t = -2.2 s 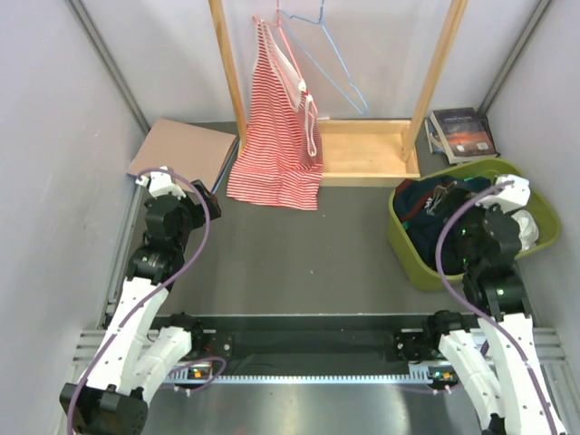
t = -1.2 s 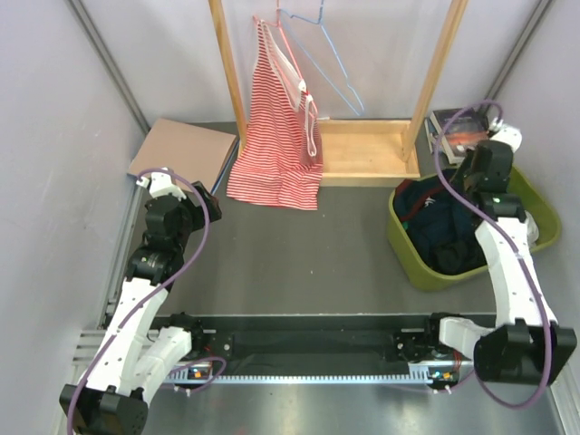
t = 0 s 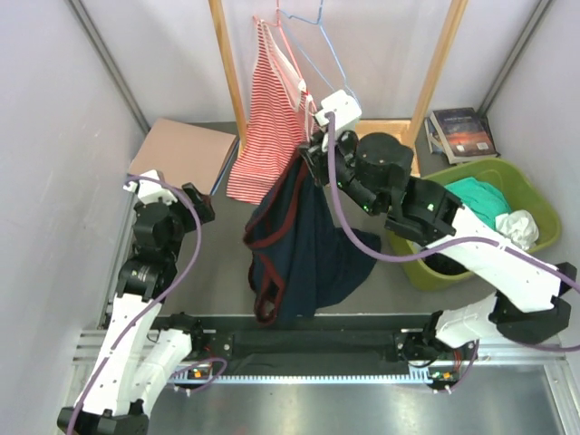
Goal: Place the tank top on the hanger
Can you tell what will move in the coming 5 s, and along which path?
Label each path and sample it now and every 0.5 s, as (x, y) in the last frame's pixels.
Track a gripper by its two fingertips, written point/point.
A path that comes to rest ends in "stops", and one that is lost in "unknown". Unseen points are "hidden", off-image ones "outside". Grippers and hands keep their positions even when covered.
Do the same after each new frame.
navy tank top with maroon trim: (304, 243) (309, 253) (313, 252) (315, 251) (316, 251) (317, 250) stops
robot's left gripper: (176, 208)/(207, 197) (199, 223)/(225, 214) (240, 262)/(261, 256) (253, 279)/(270, 273) (267, 279)/(279, 275) (281, 280)/(281, 280) (259, 148)/(259, 148) (252, 227)/(252, 227) (257, 241)/(257, 241) stops
robot's right gripper: (302, 145)/(304, 144) (317, 221)/(347, 210) (265, 242)/(290, 227) (276, 229)/(301, 219) (302, 221)/(303, 221) (318, 207)/(319, 207) (350, 173)/(351, 173) (343, 243)/(362, 237) (362, 124)/(397, 118) (335, 99)/(362, 90) (340, 84)/(350, 79)

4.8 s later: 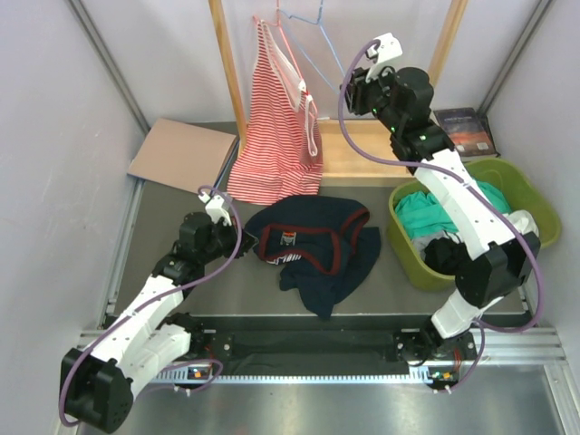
light blue wire hanger: (327, 56) (327, 55) (329, 52) (366, 62) (403, 153) (379, 212) (347, 237) (342, 236) (332, 232) (320, 231) (310, 231)
robot's left gripper: (256, 240)/(256, 240) (255, 240)/(255, 240) (255, 241)/(255, 241) (254, 241)/(254, 241) (252, 236)/(252, 236) (245, 206)/(245, 206) (259, 203)/(259, 203) (259, 206)/(259, 206) (263, 209)/(263, 209) (263, 204)/(263, 204) (278, 214)/(278, 214)
robot's right gripper: (341, 86)/(351, 82) (334, 83)/(346, 78) (343, 80)/(345, 79) (380, 101)/(382, 100) (412, 201)/(414, 201) (401, 245)/(402, 245) (387, 268)/(387, 268) (381, 267)/(382, 266) (372, 261)/(372, 260) (359, 261)/(360, 260) (347, 259)/(347, 258)

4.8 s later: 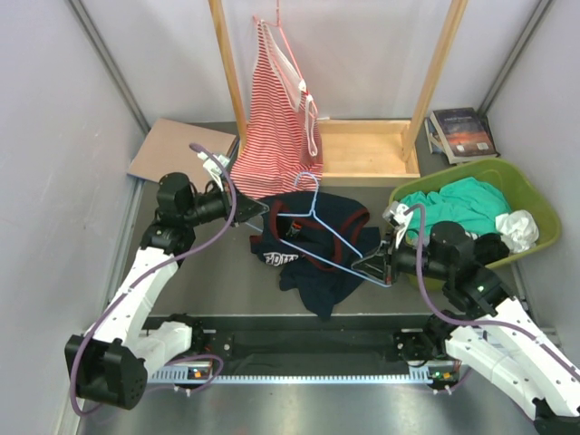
navy tank top with maroon trim: (316, 246) (316, 247) (316, 247) (314, 251) (312, 255) (312, 257) (310, 257) (310, 257) (310, 256) stops
light blue wire hanger: (313, 234) (306, 228) (303, 227) (295, 237) (288, 245) (277, 234) (265, 222) (265, 222) (270, 225) stops
robot's left gripper: (268, 206)/(268, 206) (269, 210)/(282, 221) (246, 190)/(265, 210) (269, 212)/(275, 231) (274, 232)/(275, 236) (270, 232)/(270, 233) (252, 216)/(252, 216) (249, 214)/(250, 214) (254, 221)/(254, 222) stops
robot's right gripper: (352, 264)/(352, 263) (346, 256)/(347, 255) (343, 256)/(343, 255) (341, 263)/(341, 262) (339, 265)/(339, 264) (340, 243)/(353, 223) (340, 252)/(358, 239) (319, 262)/(330, 258) (356, 224)/(357, 224) (372, 199)/(373, 199) (358, 204)/(359, 204)

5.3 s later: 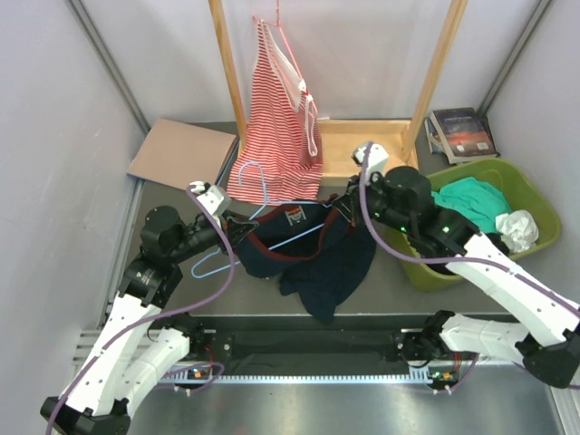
navy tank top with maroon trim: (312, 251) (311, 250) (310, 255) (309, 261) (306, 265) (307, 255) (319, 241) (342, 226) (349, 195) (362, 155) (361, 133)
light blue wire hanger: (272, 226) (273, 227) (275, 238) (277, 254) (278, 260) (307, 233) (349, 206) (395, 191) (394, 138) (408, 74) (401, 42)
robot's left gripper: (256, 221)/(257, 221) (258, 223)/(259, 224) (260, 229)/(260, 230) (265, 248)/(266, 249) (266, 259)/(266, 260) (252, 220)/(266, 257) (196, 197)/(231, 215) (191, 195)/(227, 210) (199, 194)/(233, 210) stops
robot's right gripper: (333, 201)/(334, 201) (306, 192)/(307, 191) (304, 231)/(326, 202) (336, 262)/(349, 227) (326, 270)/(327, 264) (339, 258)/(340, 257) (369, 240)/(371, 239) (402, 233)/(403, 233) (406, 183)/(408, 183) (418, 105)/(420, 104) (399, 77)/(401, 77)

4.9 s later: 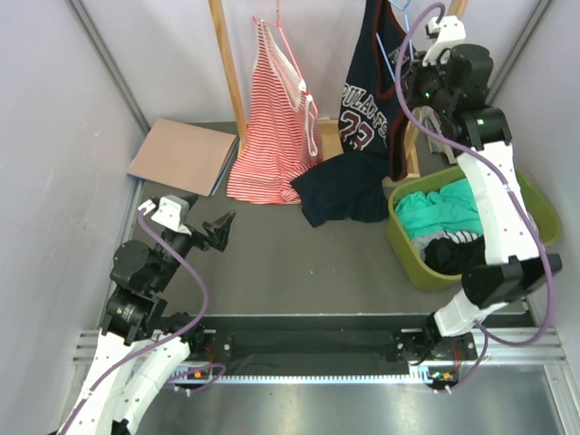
navy tank top with maroon trim: (362, 134) (361, 130) (361, 135) (367, 134) (371, 134) (372, 133) (372, 131) (385, 113) (384, 100) (384, 108) (384, 108)
light blue wire hanger: (401, 43) (399, 38) (400, 51) (401, 55) stops
robot's right gripper: (401, 81)/(403, 80) (395, 71)/(397, 71) (387, 90)/(411, 88) (402, 107)/(442, 104) (322, 211)/(352, 204) (325, 212)/(355, 214) (341, 203)/(344, 204) (363, 161)/(365, 161) (350, 119)/(355, 120) (338, 141)/(368, 143) (342, 201)/(372, 192)

